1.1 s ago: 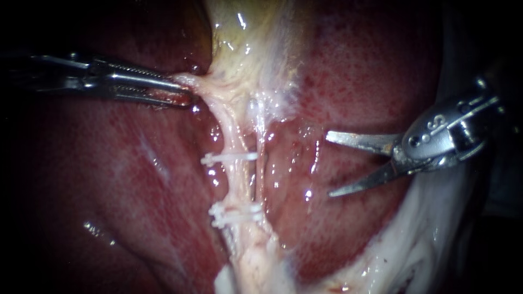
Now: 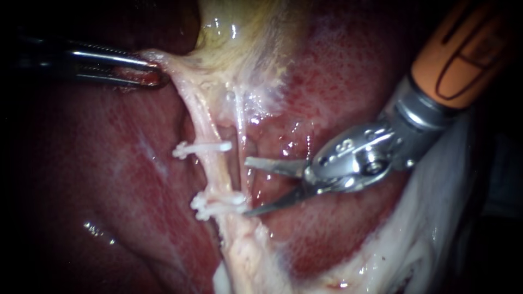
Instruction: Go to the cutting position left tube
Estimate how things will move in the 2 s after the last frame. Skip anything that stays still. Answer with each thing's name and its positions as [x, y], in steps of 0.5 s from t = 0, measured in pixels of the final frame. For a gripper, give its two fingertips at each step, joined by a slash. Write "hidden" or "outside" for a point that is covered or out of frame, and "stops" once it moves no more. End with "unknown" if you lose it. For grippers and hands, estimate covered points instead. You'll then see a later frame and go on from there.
pale duct with white clips: [213, 158] [213, 158] [212, 158] [210, 160] [198, 165]
right gripper (scissors): [246, 162]/[243, 214] [232, 161]/[230, 206] [214, 161]/[211, 202] [194, 163]/[187, 199] [163, 172]/[166, 212]

